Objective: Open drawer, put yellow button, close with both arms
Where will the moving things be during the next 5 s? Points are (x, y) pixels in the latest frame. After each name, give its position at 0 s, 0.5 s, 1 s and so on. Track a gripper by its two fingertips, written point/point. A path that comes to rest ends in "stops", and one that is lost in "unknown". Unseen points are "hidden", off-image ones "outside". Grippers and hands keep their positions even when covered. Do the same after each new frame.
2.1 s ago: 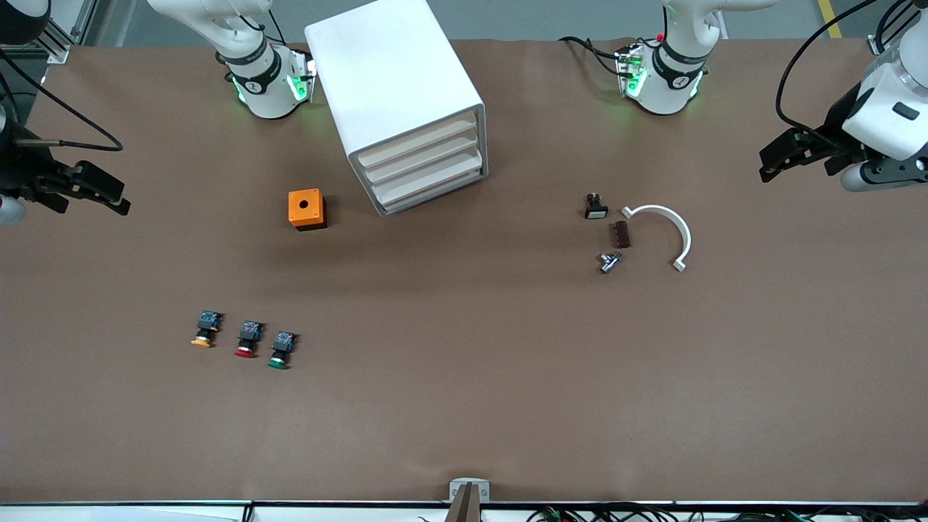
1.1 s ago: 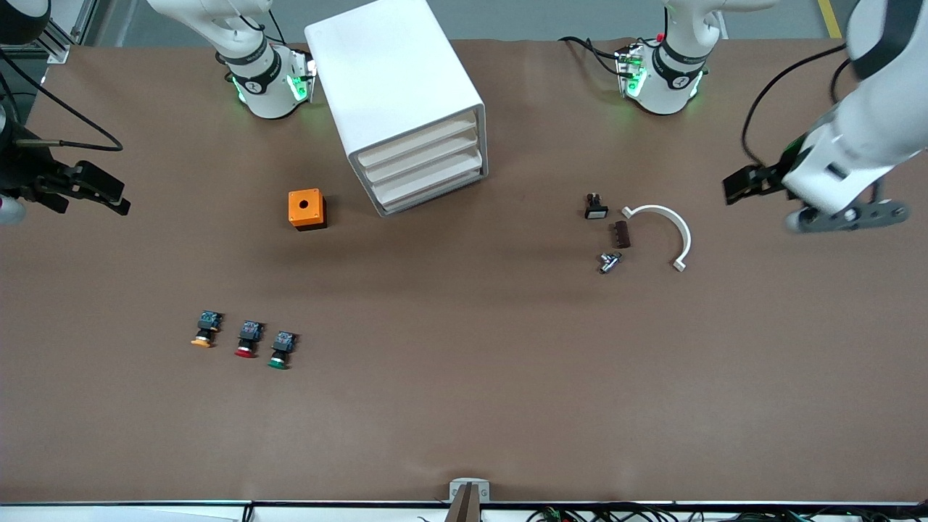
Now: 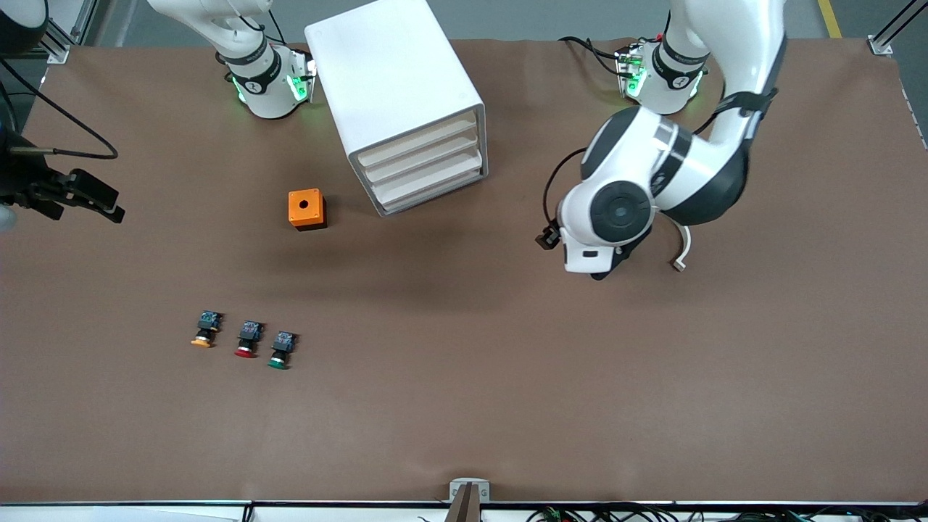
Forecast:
yellow push button: (207, 329) (207, 329) (207, 329) (207, 329) (207, 329) (207, 329) (203, 330) (199, 329) (233, 280) (268, 232) (303, 184)
white cabinet drawer: (403, 107) (403, 107) (403, 107) (403, 107) (403, 107) (403, 107) (403, 107) (403, 108) (412, 127) (420, 145) (428, 164)
robot's left gripper: (547, 230)/(579, 197) (517, 219)/(534, 179) (490, 197)/(497, 160) (464, 178)/(462, 152) (447, 164)/(442, 141) (437, 156)/(432, 136) (428, 140)/(425, 123) (429, 139)/(428, 134) (449, 177)/(448, 172) (459, 197)/(458, 191) (469, 220)/(468, 189)
robot's right gripper: (64, 216)/(120, 219) (101, 249)/(152, 253) (123, 287)/(167, 294) (160, 312)/(199, 319) (181, 317)/(217, 324) (192, 317)/(223, 323) (206, 322)/(221, 324) (191, 318)/(207, 321) (168, 280)/(186, 283) (202, 217)/(222, 227) (309, 169)/(325, 185)

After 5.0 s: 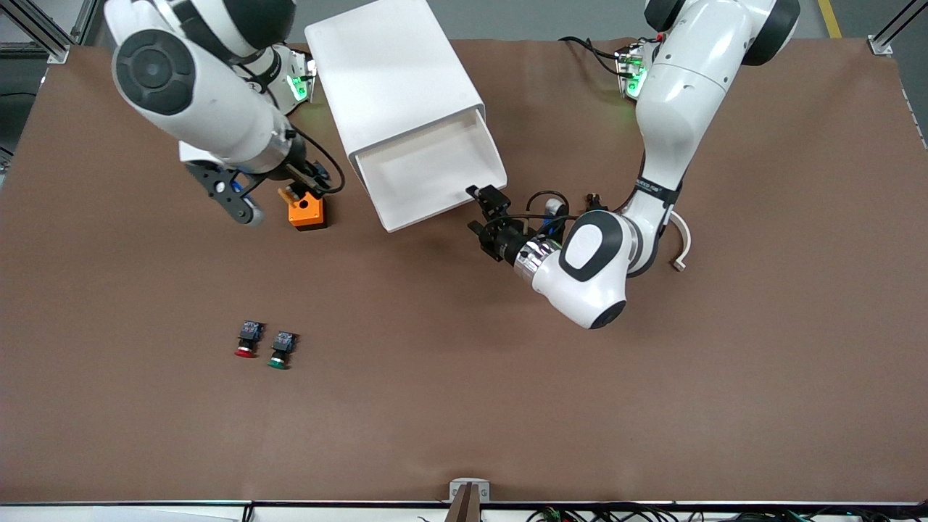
yellow push button: (303, 184) (370, 188) (422, 194) (433, 194) stops
robot's left gripper: (469, 220)/(468, 189) (523, 271)/(526, 229) (594, 297)/(608, 252) (632, 302)/(661, 264) (619, 293)/(659, 267) (613, 289)/(655, 263) (586, 283)/(631, 262) (550, 290)/(594, 274) (522, 286)/(567, 274) (494, 266)/(539, 257) (466, 243)/(509, 235)
robot's right gripper: (309, 169)/(325, 185) (384, 174)/(394, 191) (432, 184)/(439, 201) (443, 178)/(450, 195) (418, 175)/(436, 214) (320, 195)/(348, 234) (211, 225)/(251, 250) (135, 232)/(187, 244) (70, 235)/(125, 240) (50, 222)/(105, 226) (63, 216)/(118, 219)

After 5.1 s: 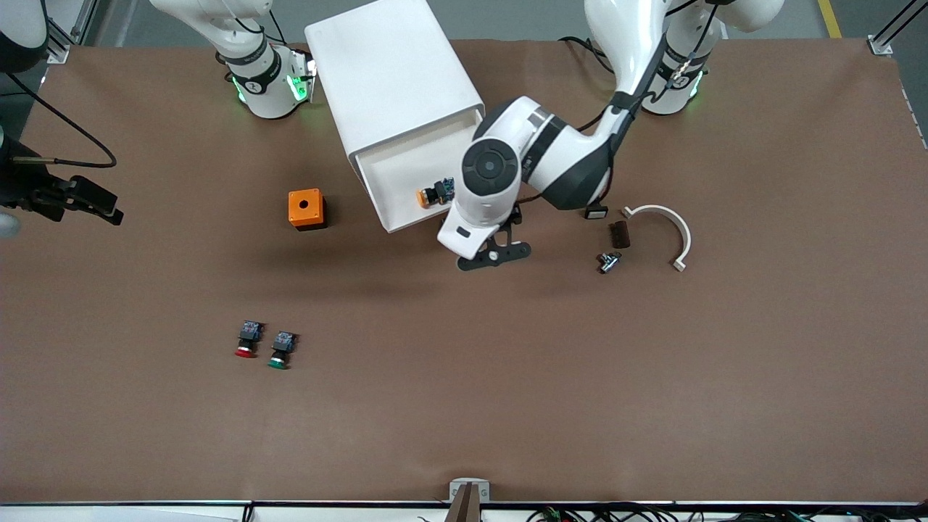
yellow push button: (438, 193) hidden hidden hidden hidden (413, 136) stops
white cabinet drawer: (428, 164) (418, 142) (409, 120) (403, 108) stops
robot's left gripper: (458, 236)/(500, 227) (429, 205)/(469, 194) (408, 174)/(447, 162) (404, 162)/(442, 149) (411, 160)/(449, 146) (474, 236)/(511, 212) (561, 289)/(600, 260) (651, 294)/(698, 269) (736, 257)/(795, 242) (775, 215)/(838, 206) (770, 187)/(832, 179)

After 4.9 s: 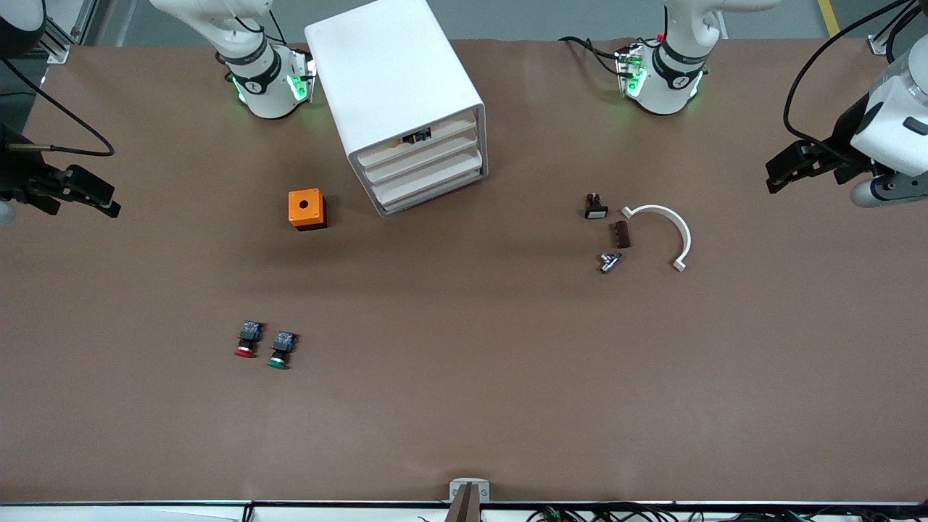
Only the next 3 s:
robot's left gripper: (771, 188)/(834, 179) (756, 184)/(818, 178) (757, 180)/(820, 176) (764, 180)/(828, 177) (765, 180)/(829, 177) (764, 178)/(828, 175) (776, 165)/(838, 160)

